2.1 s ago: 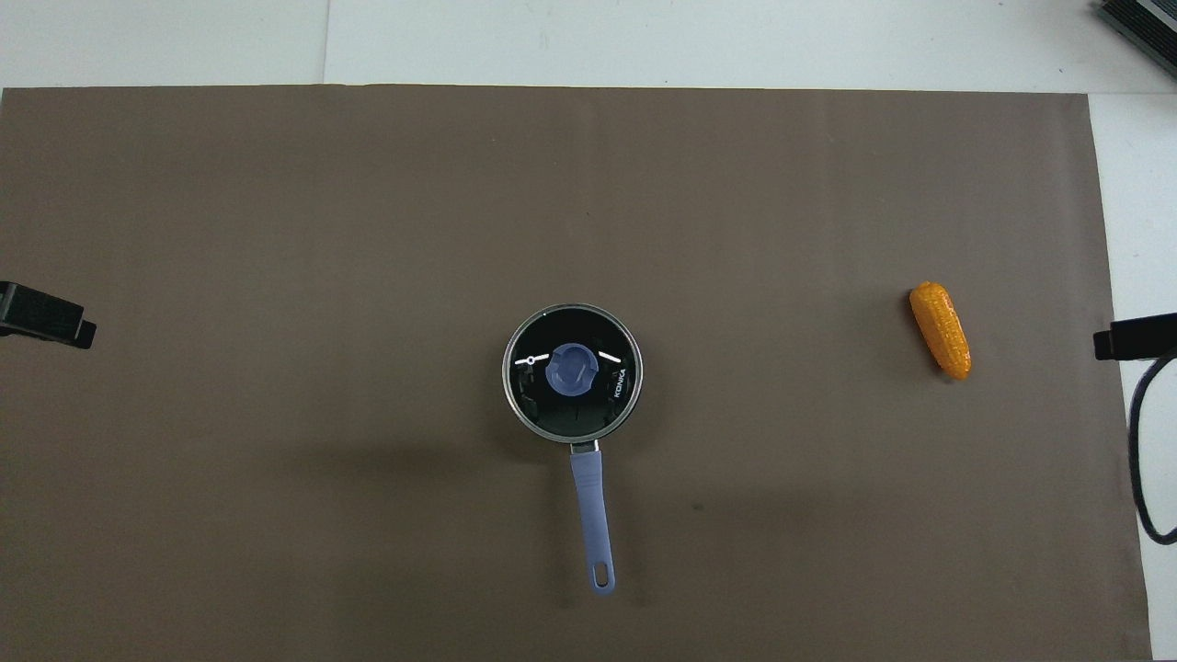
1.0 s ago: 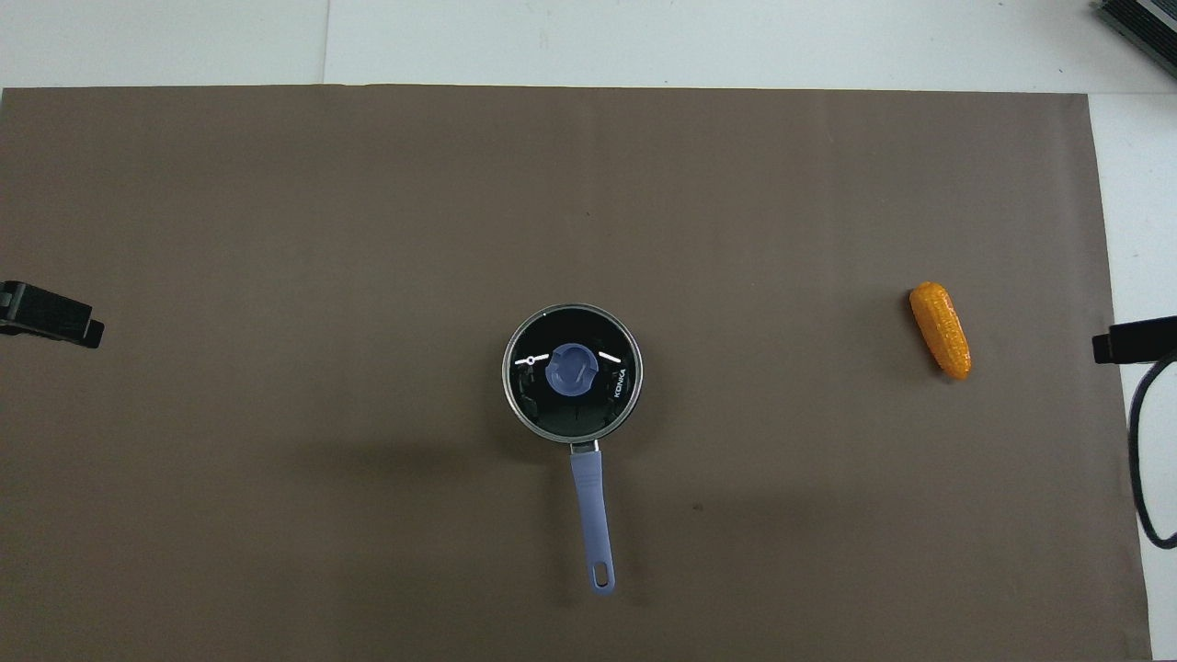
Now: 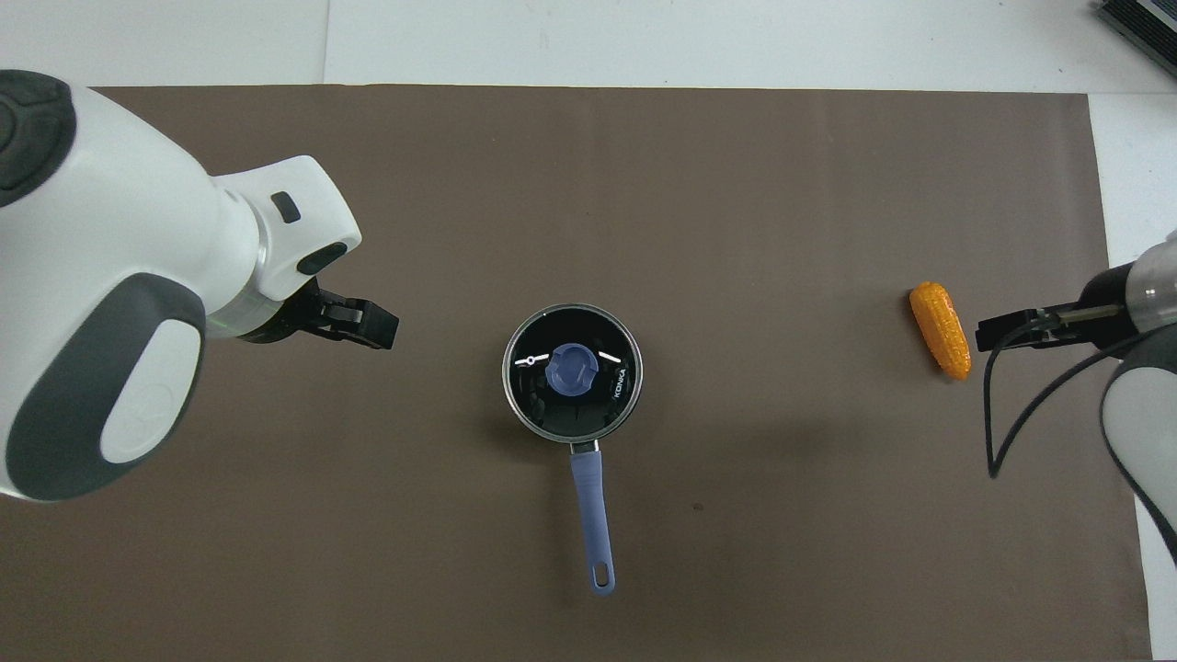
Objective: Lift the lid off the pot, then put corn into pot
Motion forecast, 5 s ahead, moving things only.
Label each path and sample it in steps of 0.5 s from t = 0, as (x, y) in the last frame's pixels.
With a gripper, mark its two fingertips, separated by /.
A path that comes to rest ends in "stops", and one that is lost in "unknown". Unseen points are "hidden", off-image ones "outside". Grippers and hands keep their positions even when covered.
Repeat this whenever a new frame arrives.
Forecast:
glass lid with blue knob: (572, 371) (572, 371) (572, 371) (572, 371) (572, 371) (572, 370) (556, 359) (486, 330) (337, 301) (232, 309) (152, 367)
orange corn cob: (940, 329) (940, 329) (940, 329) (940, 329) (940, 329) (950, 326) (966, 322) (922, 330) (759, 353) (628, 377) (573, 383)
robot's left gripper: (368, 333)/(277, 314) (475, 348)/(393, 321) (570, 371)/(496, 346) (608, 372)/(537, 352) (605, 373)/(536, 354) (592, 371)/(550, 359) (584, 365)/(547, 355) (501, 317)/(459, 313) (351, 288)/(308, 291) (245, 295)/(203, 294) (155, 370)/(117, 365)
robot's right gripper: (1074, 332)/(986, 340) (993, 291)/(921, 303) (977, 284)/(914, 304) (966, 295)/(910, 319) (949, 301)/(916, 315) (948, 297)/(925, 307) (980, 292)/(953, 302) (931, 294)/(900, 303) (762, 328)/(730, 332) (634, 353)/(603, 355) (587, 367)/(558, 370)

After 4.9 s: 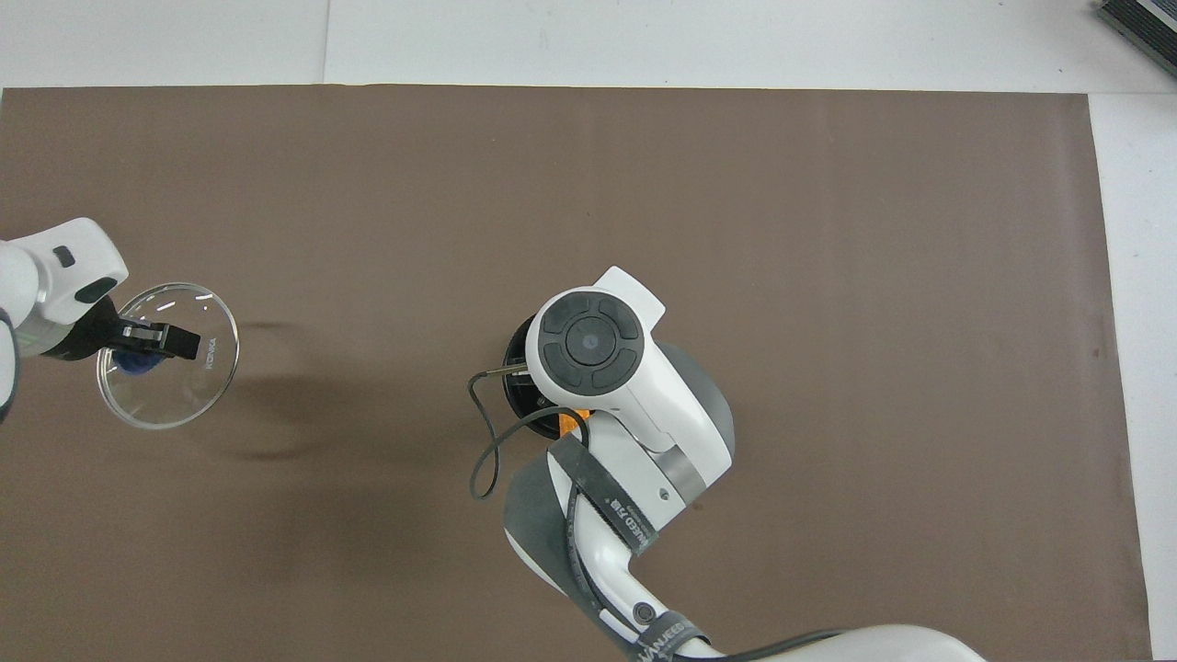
glass lid with blue knob: (167, 355) (94, 412) (75, 452) stops
robot's left gripper: (176, 352)/(137, 348) (101, 410)/(65, 402) (78, 452)/(44, 440) (65, 437)/outside (106, 371)/(35, 355) (188, 336)/(112, 323) (214, 325)/(132, 310) (198, 327)/(107, 320) (160, 339)/(61, 336) (130, 343)/(25, 338) (130, 343)/(25, 338)
robot's right gripper: (588, 367)/(559, 370) (583, 366)/(555, 369) (594, 358)/(563, 360) (584, 345)/(552, 347) (604, 345)/(538, 353) (698, 309)/(622, 311) (828, 283)/(741, 276) (973, 291)/(871, 284) (1106, 319)/(994, 305) outside/(1106, 334) outside/(1069, 339)

